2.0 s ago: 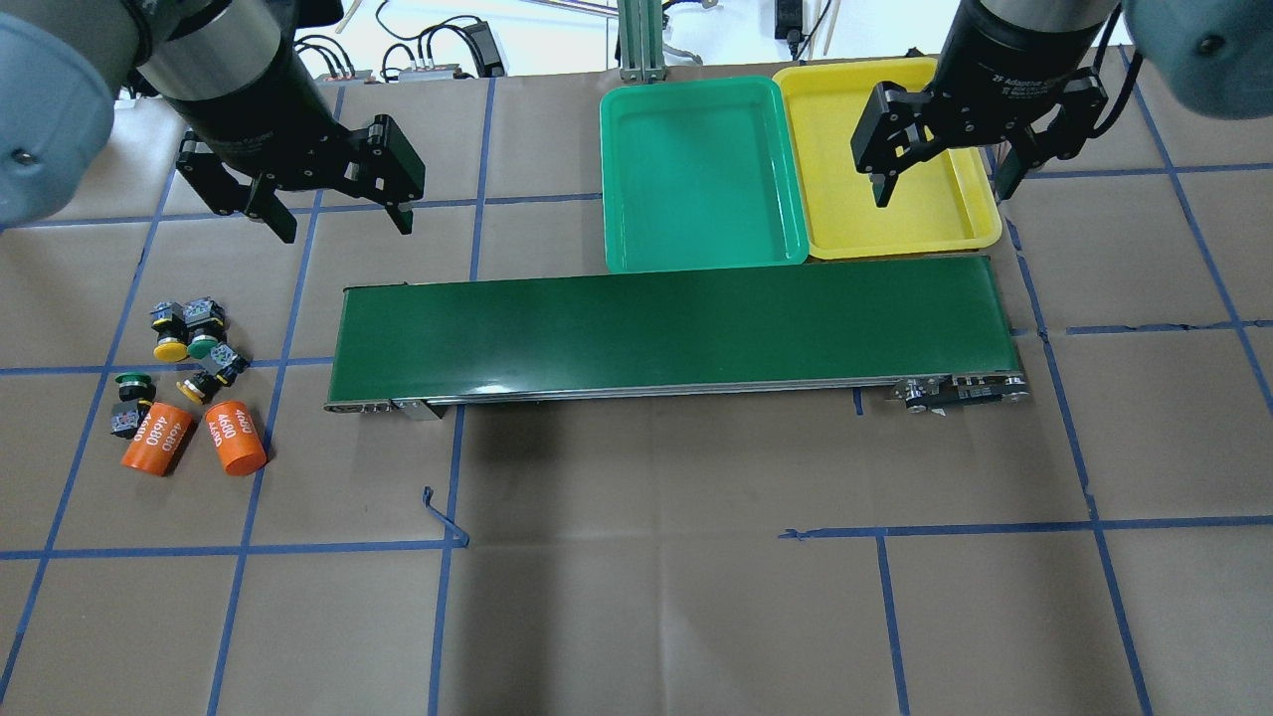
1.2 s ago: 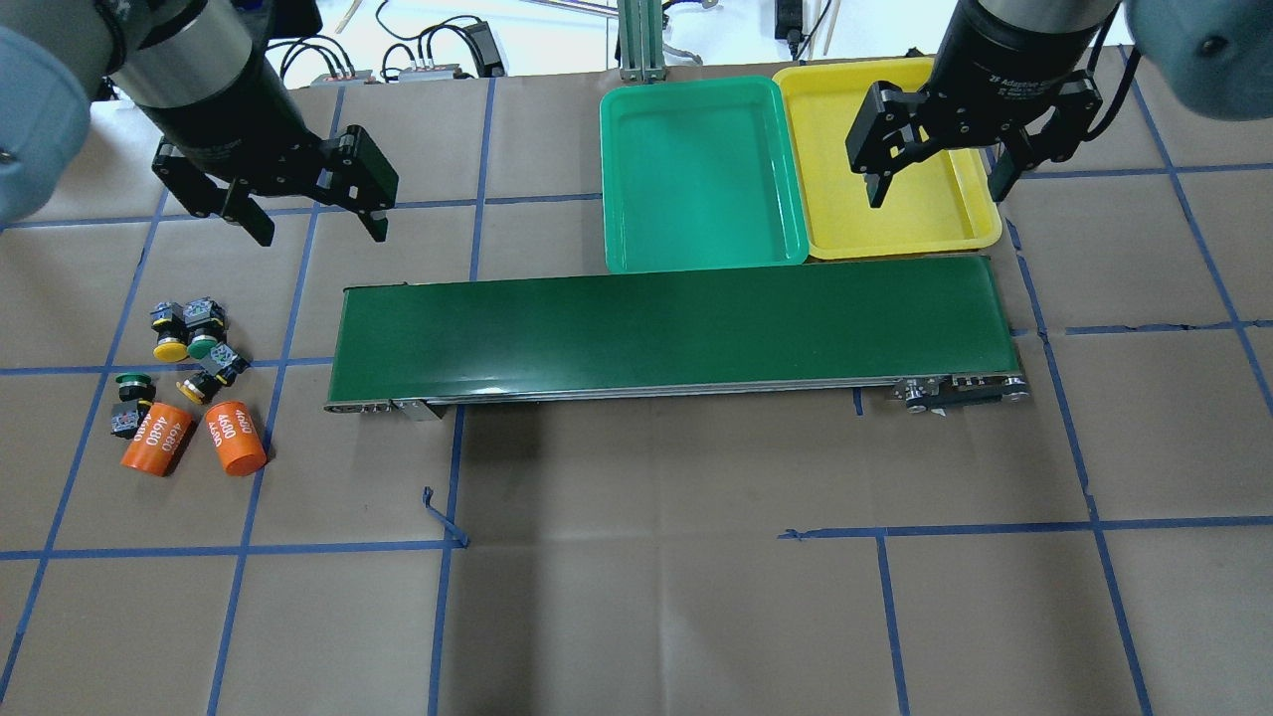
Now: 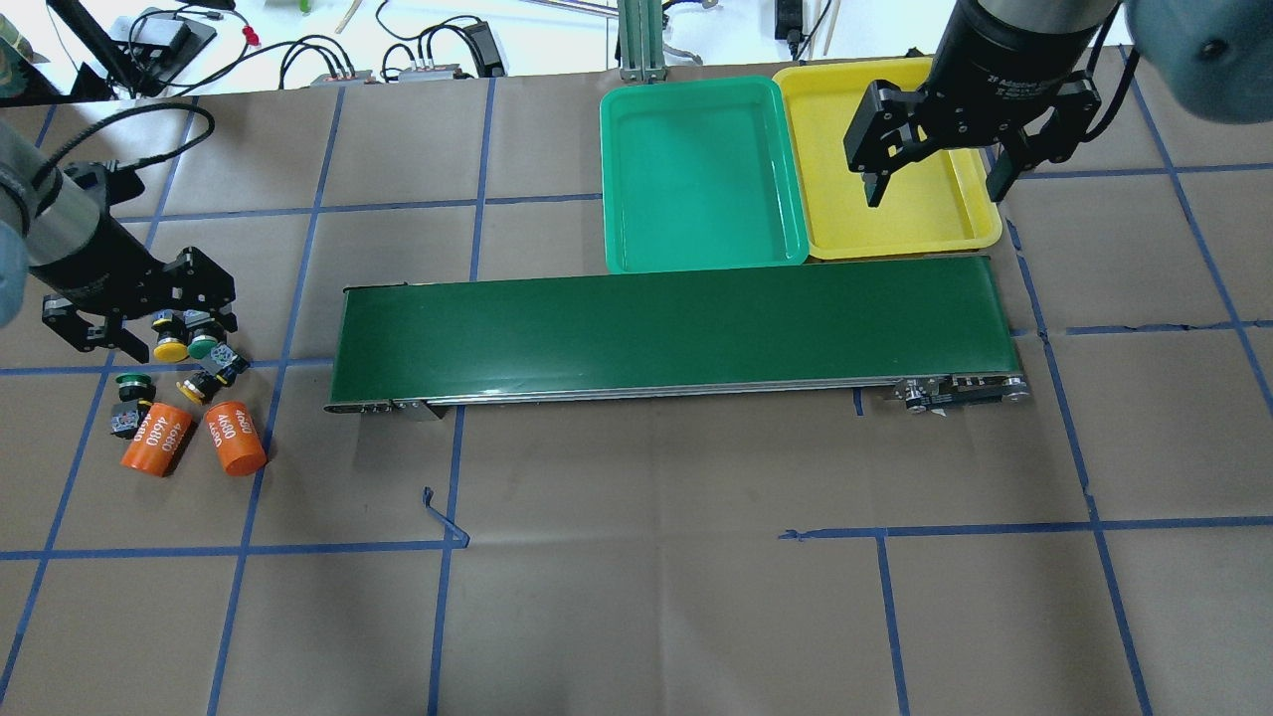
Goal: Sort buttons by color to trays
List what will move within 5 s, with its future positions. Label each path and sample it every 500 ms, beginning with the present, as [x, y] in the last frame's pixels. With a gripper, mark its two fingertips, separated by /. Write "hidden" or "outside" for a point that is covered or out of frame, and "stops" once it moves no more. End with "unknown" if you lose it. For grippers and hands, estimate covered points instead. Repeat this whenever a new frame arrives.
orange cylinder: [235, 436] [235, 436] [237, 437] [239, 438] [235, 403] [231, 368] [284, 323] [339, 298] [384, 310] [411, 324] [433, 324]
robot's left gripper: [154, 357]/[234, 329] [197, 397]/[267, 365] [210, 446]/[277, 413] [220, 455]/[277, 427] [227, 441]/[264, 422] [223, 372]/[263, 360] [276, 322]/[313, 327] [338, 294]/[362, 317] [383, 303]/[381, 337] [409, 312]/[399, 345] [417, 294]/[404, 342]
robot's right gripper: [874, 197]/[985, 194] [873, 196]/[984, 192] [874, 196]/[985, 192] [874, 196]/[985, 191] [875, 196]/[986, 191] [875, 196]/[986, 191] [875, 196]/[985, 191] [874, 196]/[984, 187] [879, 229]/[969, 188] [891, 293]/[924, 218] [842, 272]/[846, 189]

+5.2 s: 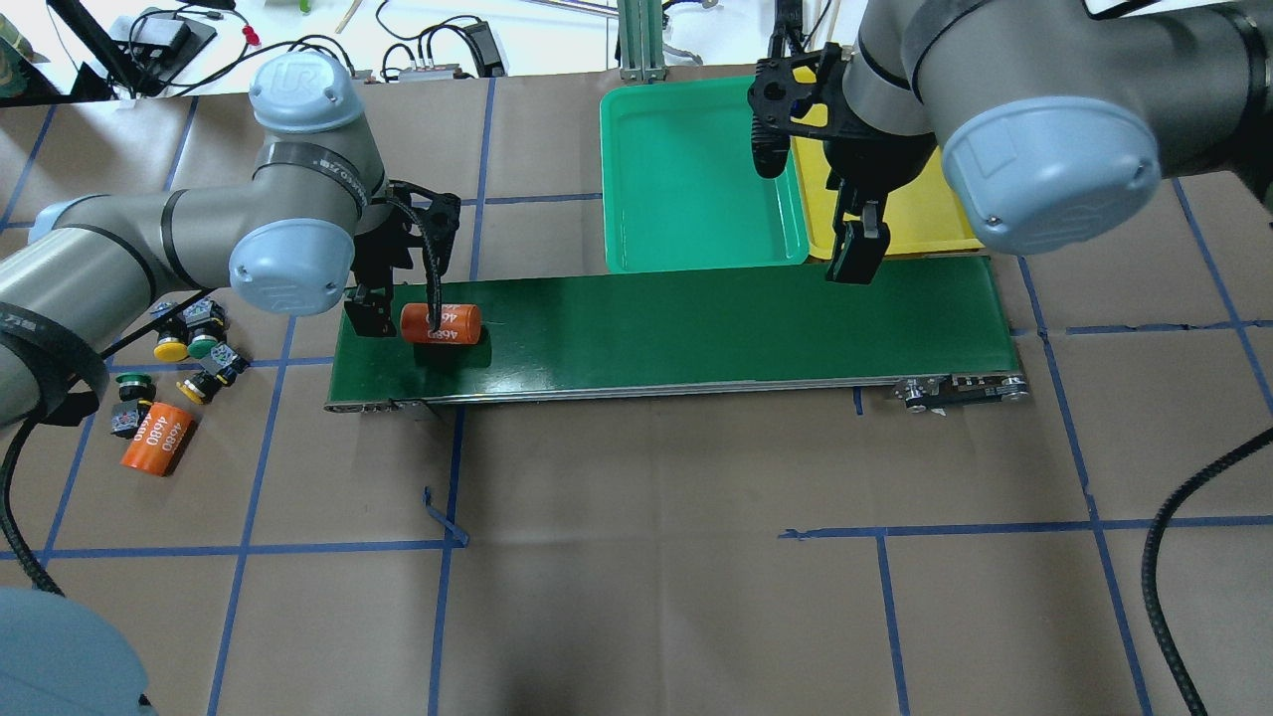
orange cylinder: [442, 324] [481, 324] [521, 323] [562, 321] [603, 319] [645, 316] [687, 314] [730, 312] [772, 309] [814, 307] [856, 305]
orange cylinder: [157, 438] [157, 438] [157, 438] [157, 438] [163, 440] [174, 405] [226, 349] [357, 314] [410, 321] [463, 327] [511, 337]
robot's left gripper: [402, 273]/[389, 331] [271, 249]/[275, 315] [153, 307]/[187, 359] [122, 397]/[179, 424] [148, 444]/[195, 460] [150, 431]/[178, 446] [216, 341]/[230, 368] [372, 304]/[373, 337] [421, 305]/[421, 341] [372, 274]/[380, 336] [206, 288]/[237, 342]
robot's right gripper: [835, 274]/[837, 191] [838, 288]/[836, 205] [847, 301]/[836, 217] [851, 304]/[839, 219] [852, 307]/[839, 222] [850, 317]/[838, 233] [850, 318]/[838, 234] [854, 323]/[841, 239] stops

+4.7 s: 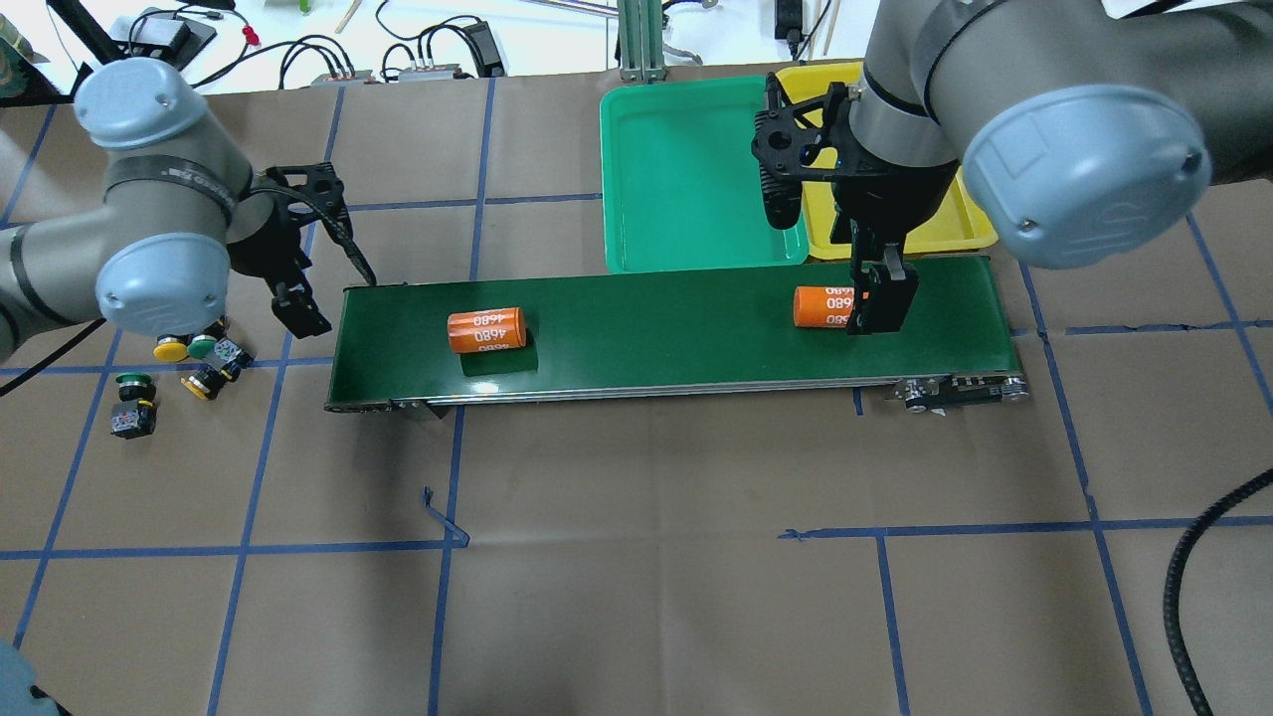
orange cylinder: [831, 306] [875, 304] [922, 303] [966, 299] [1007, 296] [1088, 327] stops
orange cylinder: [485, 330] [529, 335] [570, 324] [614, 320] [655, 318] [696, 314] [740, 312] [780, 311] [821, 309] [863, 308] [911, 305]
green push button: [131, 404] [131, 404] [131, 404] [131, 404] [131, 404] [118, 389] [200, 326] [281, 325] [362, 328] [434, 329] [481, 323]
robot's left gripper: [307, 272]/[325, 331] [134, 313]/[175, 359] [72, 351]/[138, 359] [98, 388]/[163, 383] [118, 405]/[159, 404] [118, 386]/[144, 391] [200, 320]/[220, 339] [332, 305]/[336, 333] [410, 311]/[407, 340] [422, 287]/[420, 340] [308, 243]/[319, 304]

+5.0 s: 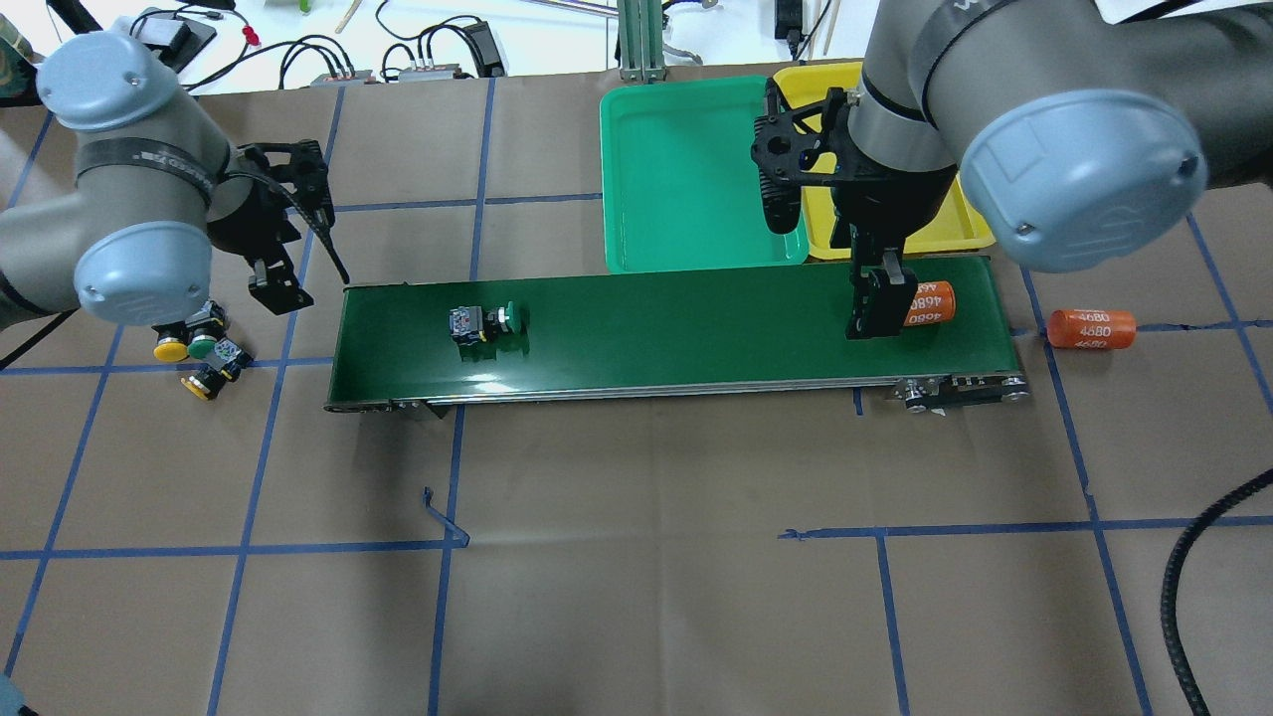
orange cylinder: [915, 304] [954, 302] [986, 301] [1015, 298] [1038, 291] hidden hidden [1046, 288] stops
green push button: [485, 322] [525, 320] [554, 319] [590, 318] [640, 318] [683, 316] [722, 307] [756, 282] [756, 236] [721, 196] [709, 220]
yellow push button: [169, 330] [169, 330] [169, 330] [169, 330] [169, 330] [169, 330] [165, 328] [149, 323] [176, 301] [293, 282] [369, 284]
robot's left gripper: [297, 243]/[310, 304] [195, 270]/[223, 322] [150, 327]/[187, 367] [119, 311]/[169, 334] [105, 304]/[166, 308] [117, 330]/[178, 325] [128, 337]/[184, 331] [145, 334]/[168, 332] [157, 297]/[177, 304] [291, 275]/[299, 294] [405, 295]/[404, 318]
robot's right gripper: [855, 332]/[842, 249] [844, 322]/[830, 239] [743, 304]/[728, 226] [653, 323]/[644, 253] [652, 361]/[643, 295] [681, 344]/[668, 279] [723, 341]/[716, 287] [766, 311]/[762, 278] [766, 247]/[763, 217] [723, 205]/[723, 178] [713, 215]/[714, 162]

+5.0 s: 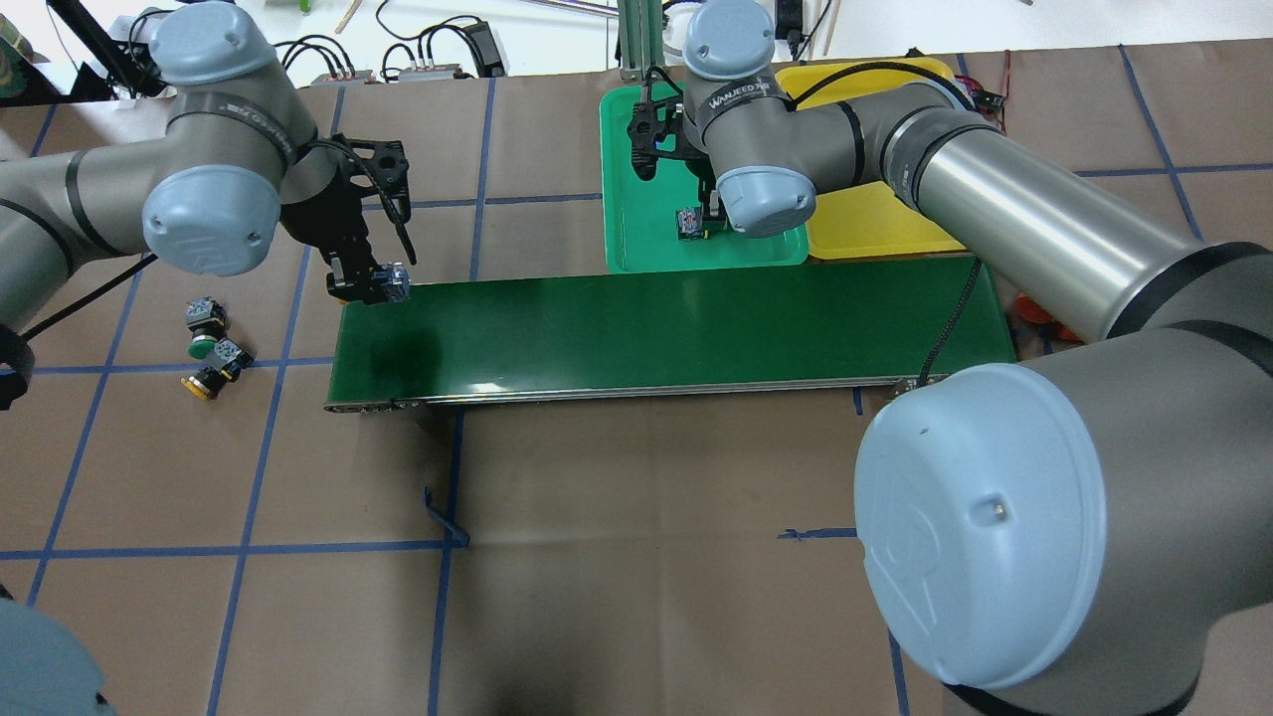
yellow push button: [376, 284] [421, 326] [463, 325] [504, 323] [544, 321] [584, 319] [624, 317] [664, 314] [711, 294] [761, 261] [820, 209]
green push button: [205, 328] [205, 328] [205, 328] [205, 328] [205, 328] [205, 328] [199, 324] [180, 309] [235, 281] [305, 271] [395, 312]
robot's left gripper: [409, 300]/[408, 322] [429, 317]/[426, 340] [370, 266]/[372, 329] [230, 274]/[253, 329] [140, 286]/[198, 315] [151, 314]/[215, 317] [178, 321]/[230, 322] [178, 300]/[208, 302] [206, 254]/[230, 270] [332, 253]/[338, 281] [419, 310]/[414, 339]
robot's right gripper: [716, 214]/[717, 158] [753, 220]/[753, 152] [774, 257]/[772, 185] [762, 287]/[759, 216] [755, 305]/[753, 234] [711, 323]/[715, 253] [641, 345]/[651, 278] [654, 355]/[658, 290] [715, 327]/[718, 294] [768, 277]/[767, 253] [845, 205]/[840, 182]

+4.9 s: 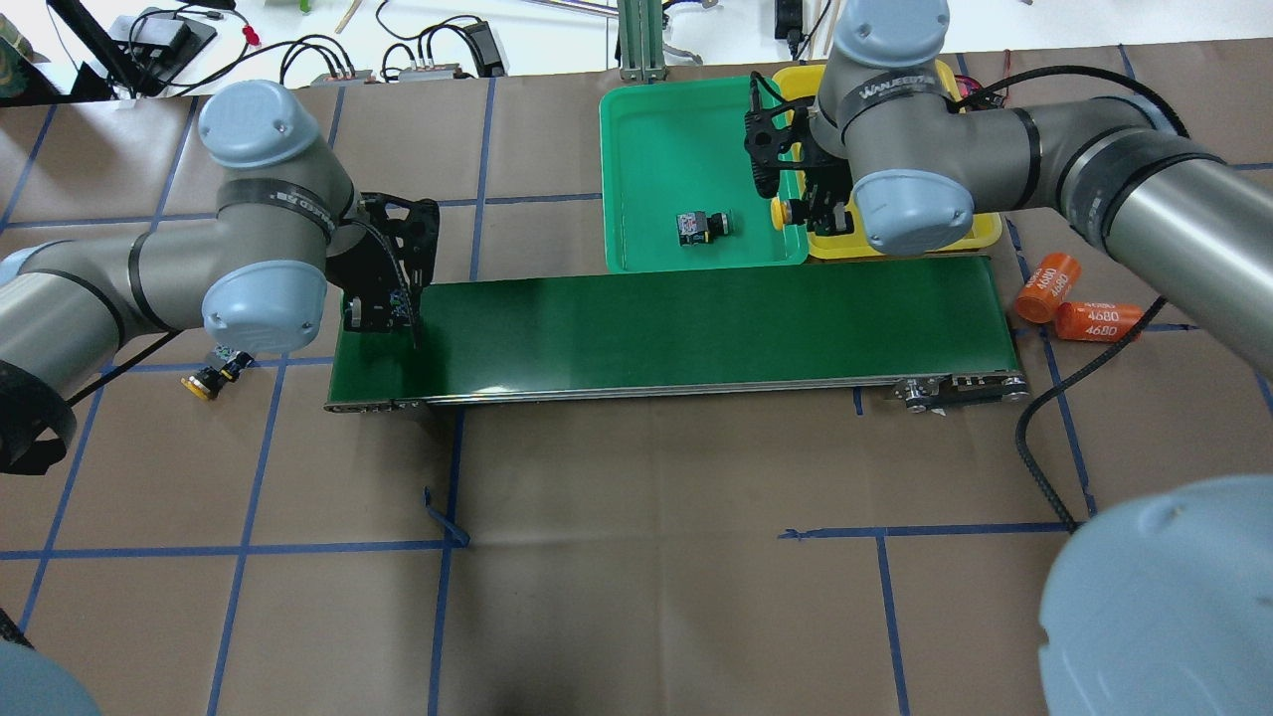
yellow push button: [806, 211] [865, 203] [883, 200] [881, 199] [881, 199] hidden hidden [881, 199] [881, 199] [881, 199] hidden
green push button: [384, 308] [428, 325] [472, 328] [501, 325] [547, 323] [587, 321] [637, 318] [678, 317] [714, 314] [757, 290] [769, 219]
yellow push button: [217, 370] [217, 370] [217, 370] [217, 370] [217, 370] [217, 362] [255, 321] [375, 332] [441, 340] [486, 340] [520, 338]
robot's left gripper: [407, 301]/[402, 330] [430, 303]/[421, 353] [300, 287]/[309, 349] [208, 327]/[242, 367] [200, 359]/[236, 388] [201, 365]/[225, 384] [241, 331]/[253, 348] [380, 322]/[379, 345] [421, 311]/[417, 358] [390, 262]/[401, 328] [321, 231]/[376, 287]
robot's right gripper: [824, 219]/[820, 195] [888, 200]/[882, 178] [905, 203]/[891, 152] [889, 206]/[878, 140] [830, 261]/[825, 193] [791, 312]/[783, 243] [733, 330]/[730, 261] [681, 357]/[683, 291] [714, 355]/[714, 308] [767, 321]/[766, 292] [763, 226]/[761, 196]

